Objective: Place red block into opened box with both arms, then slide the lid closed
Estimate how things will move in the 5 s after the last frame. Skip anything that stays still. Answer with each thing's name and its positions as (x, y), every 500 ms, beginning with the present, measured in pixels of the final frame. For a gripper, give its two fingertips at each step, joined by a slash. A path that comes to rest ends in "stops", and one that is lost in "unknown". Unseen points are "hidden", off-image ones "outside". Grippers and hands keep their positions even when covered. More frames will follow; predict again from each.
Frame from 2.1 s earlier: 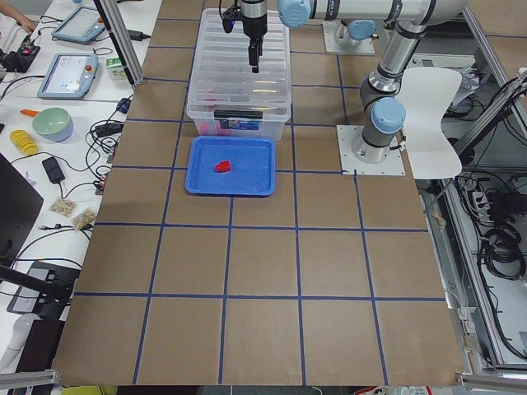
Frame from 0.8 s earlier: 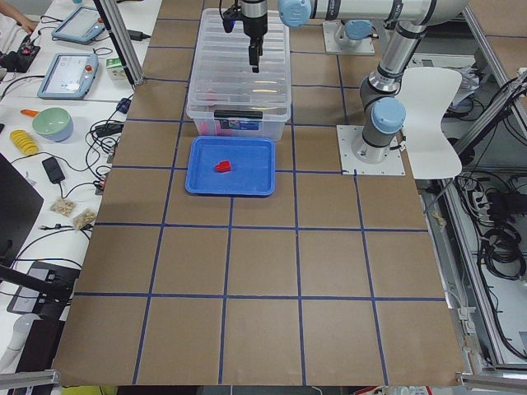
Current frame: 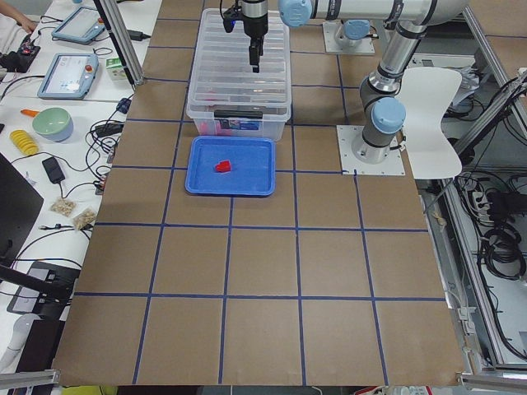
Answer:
clear ribbed plastic lid: (241, 57) (241, 56) (241, 54) (242, 49) (243, 42) (243, 35) (244, 30) stops
robot's left gripper: (257, 73)/(260, 57) (257, 73)/(260, 57) (256, 73)/(260, 57) (257, 73)/(260, 57) (256, 73)/(260, 57) (255, 75)/(259, 59) (246, 91)/(247, 74) (234, 126)/(231, 107) (229, 147)/(225, 129) (226, 163)/(222, 145) (224, 174)/(221, 156)
robot's right gripper: (249, 7)/outside (247, 14)/(248, 4) (245, 15)/(245, 5) (244, 9)/outside (244, 3)/outside outside outside outside outside outside outside

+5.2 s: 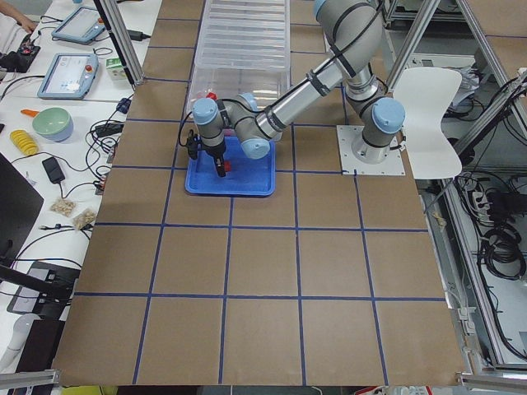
red block: (222, 166) (217, 153) (212, 140) (210, 127) (218, 119) (226, 110) (233, 104) (234, 109) (234, 114) hidden hidden
robot's left gripper: (223, 175)/(220, 158) (223, 172)/(222, 165) (213, 162)/(212, 155) (206, 129)/(207, 122) (215, 99)/(216, 92) (231, 97)/(231, 91) (232, 110)/(233, 104) (235, 116)/(235, 111) (236, 119)/(236, 113) (238, 121)/(238, 116) (234, 122)/(235, 108)

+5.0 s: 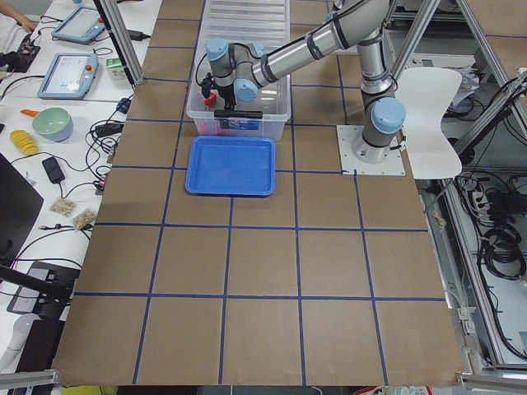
clear ribbed plastic lid: (245, 27) (245, 27) (245, 27) (245, 27) (244, 29) (244, 33) (243, 38) (243, 44) (242, 52) (242, 54) (241, 57)
robot's left gripper: (234, 121)/(235, 107) (224, 105)/(225, 89) (228, 82)/(230, 67) (242, 73)/(243, 58) (247, 74)/(250, 59) stops
robot's right gripper: outside outside outside outside outside outside outside (252, 3)/outside (249, 8)/outside (246, 13)/(248, 3) (243, 5)/outside

